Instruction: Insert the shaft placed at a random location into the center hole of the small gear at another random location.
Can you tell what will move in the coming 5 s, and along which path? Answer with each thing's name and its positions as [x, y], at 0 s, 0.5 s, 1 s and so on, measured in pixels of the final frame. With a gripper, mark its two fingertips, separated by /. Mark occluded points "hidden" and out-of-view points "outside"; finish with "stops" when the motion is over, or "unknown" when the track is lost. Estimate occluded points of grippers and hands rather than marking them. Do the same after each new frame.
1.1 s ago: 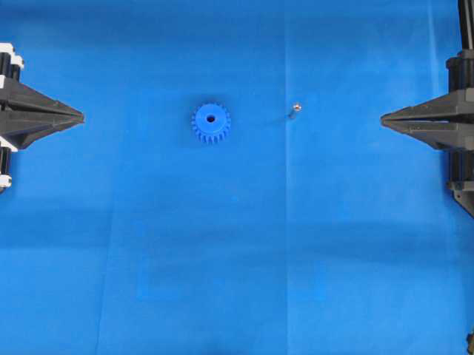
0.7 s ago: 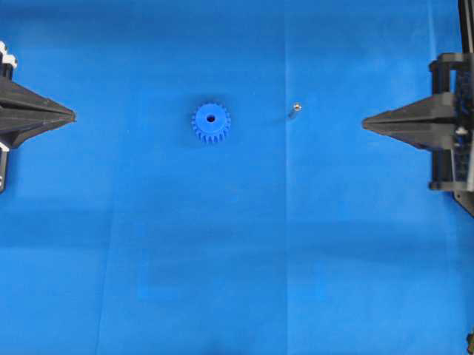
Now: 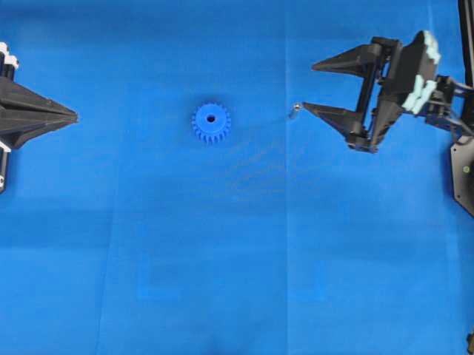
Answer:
small metal shaft: [295, 110] [295, 110] [295, 110] [295, 110] [293, 109] [283, 106] [272, 103] [225, 103] [208, 106] stops
robot's right gripper: [301, 104]/[315, 62] [287, 110]/[301, 76] [285, 116]/[295, 93] [289, 109]/[290, 106] [292, 102]/[293, 98] [295, 100]/[296, 97] [273, 98]/[274, 94] [212, 99]/[213, 95] [196, 101]/[197, 97] [197, 106]/[198, 103] [197, 106]/[198, 102]

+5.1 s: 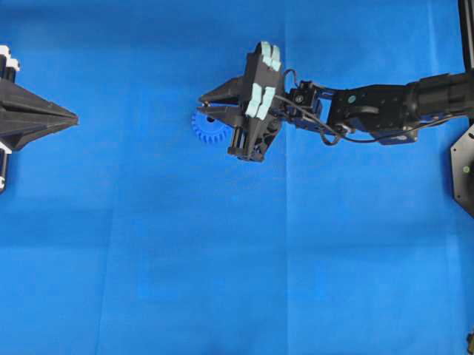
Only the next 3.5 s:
small metal shaft: [206, 108] [207, 110] [207, 112] [208, 114] [209, 114] stops
robot's right gripper: [196, 103]/[197, 100] [197, 103]/[198, 99] [196, 112]/[198, 108] [197, 111]/[199, 107] [197, 105]/[199, 101] [197, 106]/[198, 102] [200, 111]/[202, 107] [202, 115]/[204, 112]

